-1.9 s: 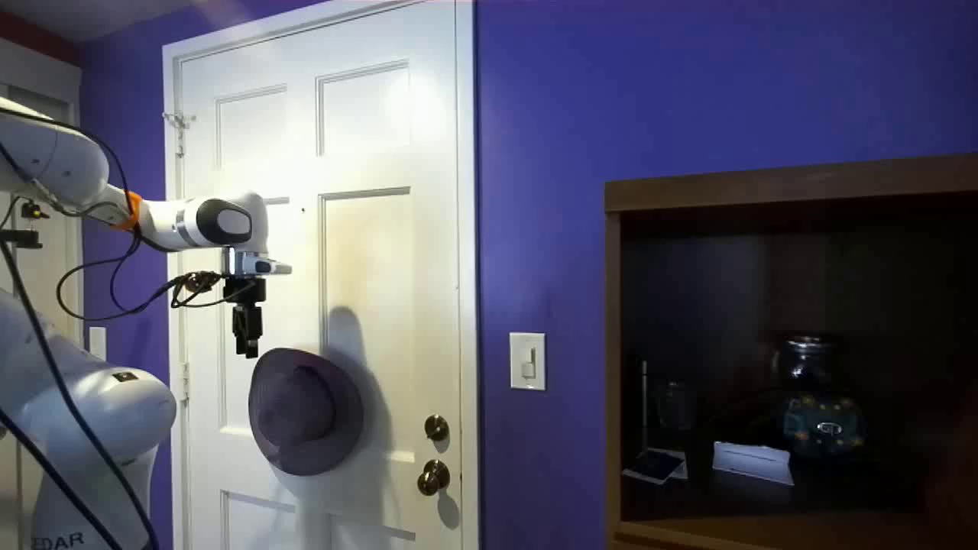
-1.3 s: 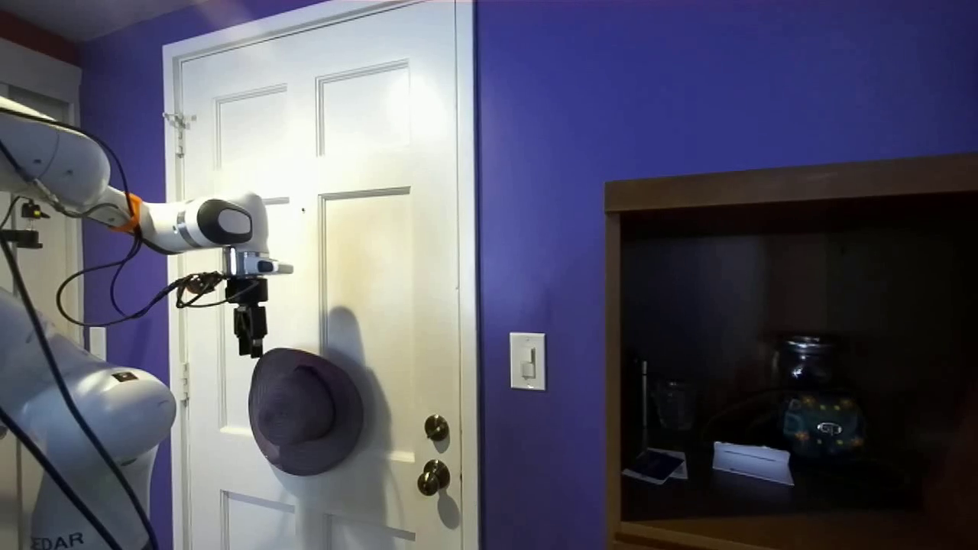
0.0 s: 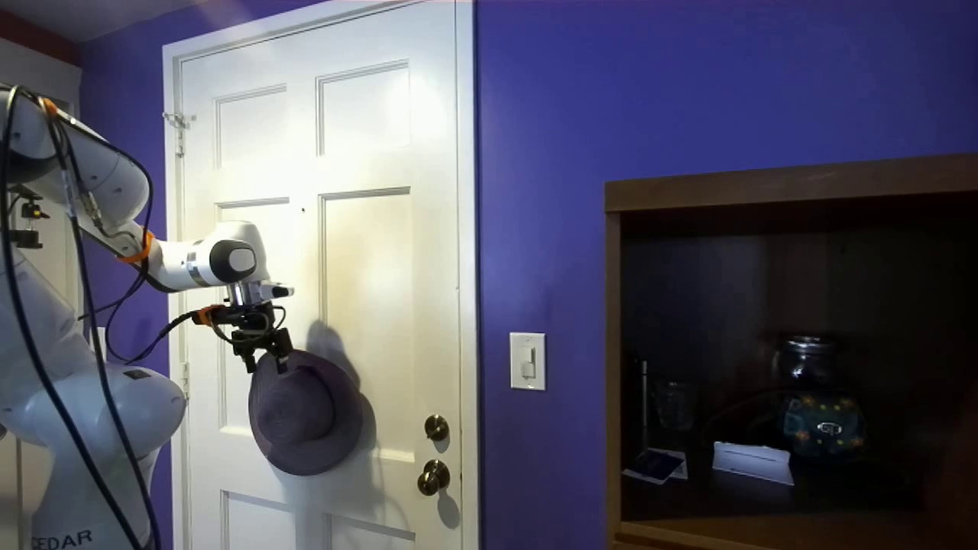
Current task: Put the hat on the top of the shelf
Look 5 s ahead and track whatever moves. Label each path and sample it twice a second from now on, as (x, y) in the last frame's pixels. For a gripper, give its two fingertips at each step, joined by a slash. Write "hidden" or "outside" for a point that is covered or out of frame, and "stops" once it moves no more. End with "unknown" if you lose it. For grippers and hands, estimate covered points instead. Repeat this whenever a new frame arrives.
purple wide-brimmed hat: (306, 411) (306, 411) (306, 411) (306, 411) (306, 411) (306, 411) (304, 412) (301, 411) (303, 403) (302, 394) (291, 394)
gripper: (282, 371)/(255, 370) (288, 368)/(259, 369) (300, 370)/(270, 374) (302, 376)/(272, 378) (302, 380)/(273, 381) (301, 384)/(277, 383) (295, 383)/(286, 383) (293, 380)/(291, 380) (295, 372)/(293, 372) (294, 362)/(293, 362) (285, 361)/(284, 361)

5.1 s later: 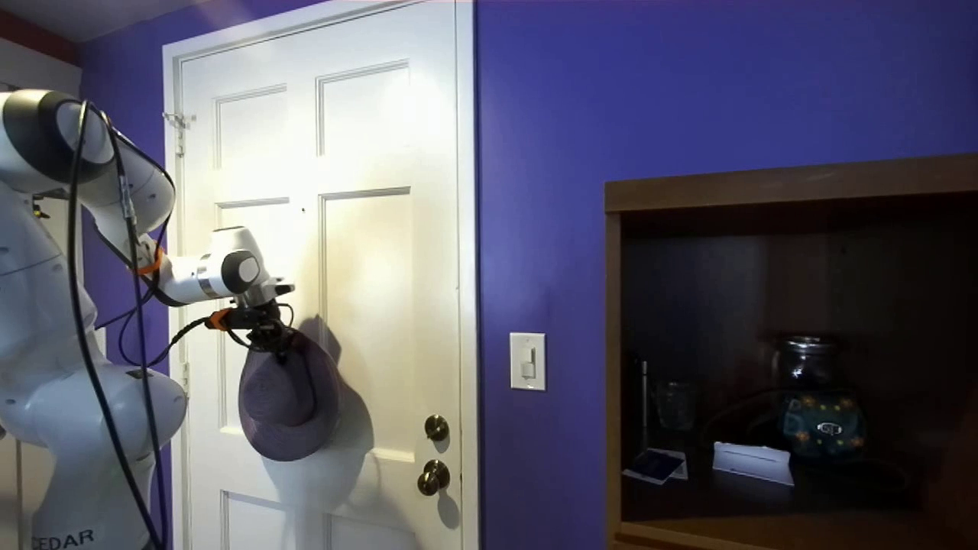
purple wide-brimmed hat: (289, 394) (279, 388) (263, 382) (257, 370) (275, 348) (292, 331) (345, 264) (378, 227) (381, 225) (381, 225) (388, 207)
gripper: (283, 361)/(282, 361) (274, 355)/(273, 355) (260, 348)/(258, 348) (260, 334)/(259, 334) (277, 315)/(276, 315) (291, 300)/(291, 300) (343, 230)/(343, 230) (373, 190)/(373, 190) (374, 191)/(374, 191) (374, 191)/(374, 191) (382, 177)/(382, 176)

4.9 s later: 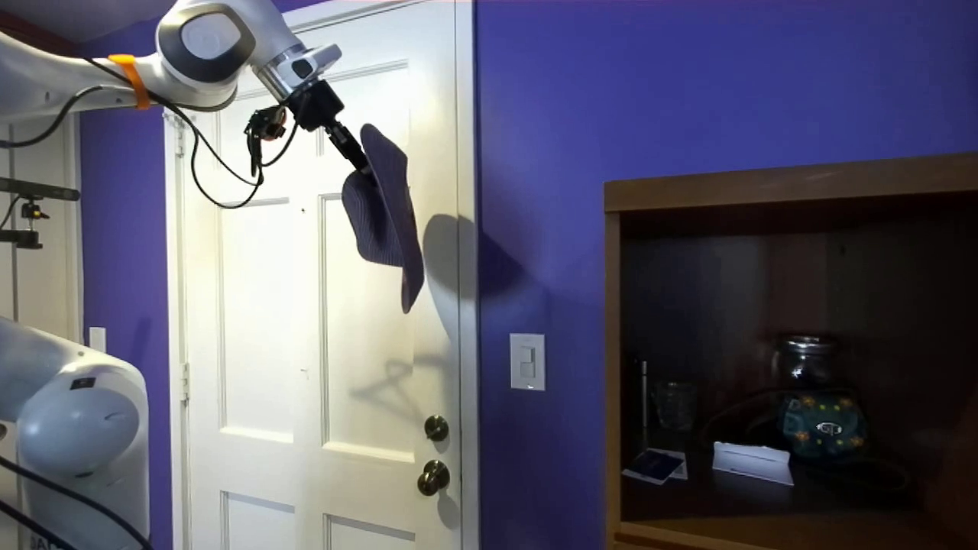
purple wide-brimmed hat: (385, 217) (409, 147) (426, 133) (416, 135) (427, 125) (432, 121) (437, 118) (450, 112) (476, 113) (549, 95) (558, 93)
gripper: (379, 183)/(379, 183) (397, 110)/(398, 109) (415, 98)/(415, 97) (408, 99)/(407, 98) (426, 81)/(425, 81) (426, 80)/(425, 80) (427, 82)/(426, 81) (451, 71)/(450, 71) (478, 74)/(478, 74) (540, 32)/(539, 32) (549, 30)/(549, 31)

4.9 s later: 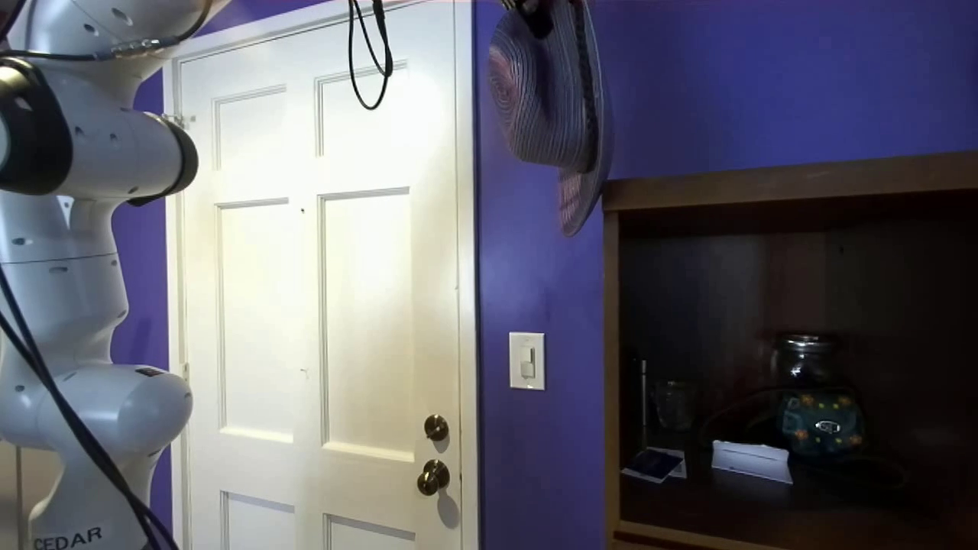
purple wide-brimmed hat: (553, 95) (587, 86) (608, 90) (615, 100) (628, 107) (647, 110) (649, 110) (661, 114) (677, 116) (693, 117) (715, 123)
gripper: (546, 31)/(545, 32) (576, 31)/(574, 31) (585, 48)/(584, 48) (584, 69)/(583, 69) (600, 101)/(599, 100) (640, 112)/(639, 111) (642, 114)/(641, 113) (661, 128)/(660, 126) (683, 140)/(676, 128) (688, 127)/(670, 96) (695, 112)/(672, 75)

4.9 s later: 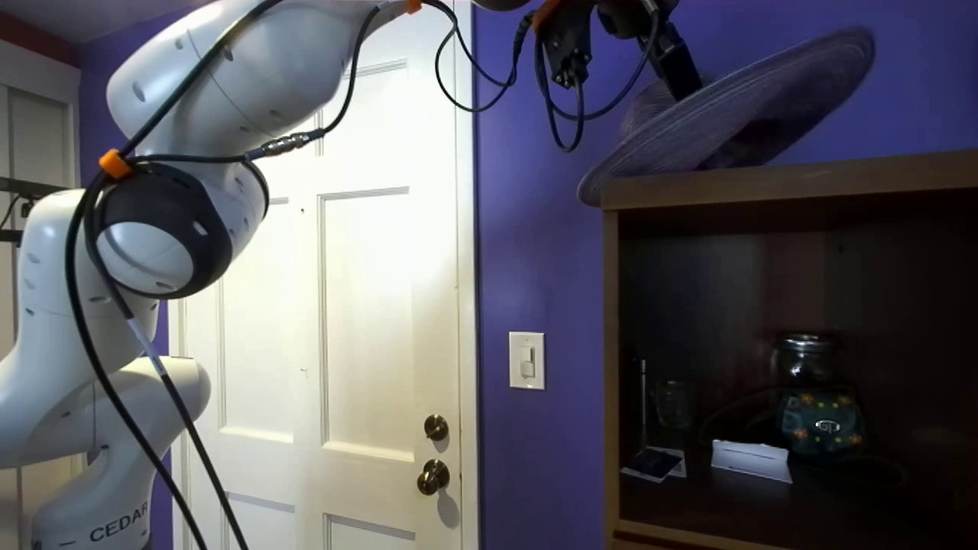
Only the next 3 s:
purple wide-brimmed hat: (715, 121) (712, 135) (711, 144) stops
gripper: (694, 113)/(671, 76) (667, 94)/(649, 53) (607, 86)/(603, 45) (599, 78)/(597, 54) (562, 117)/(564, 106) (534, 132)/(538, 129) (525, 136)/(529, 138)

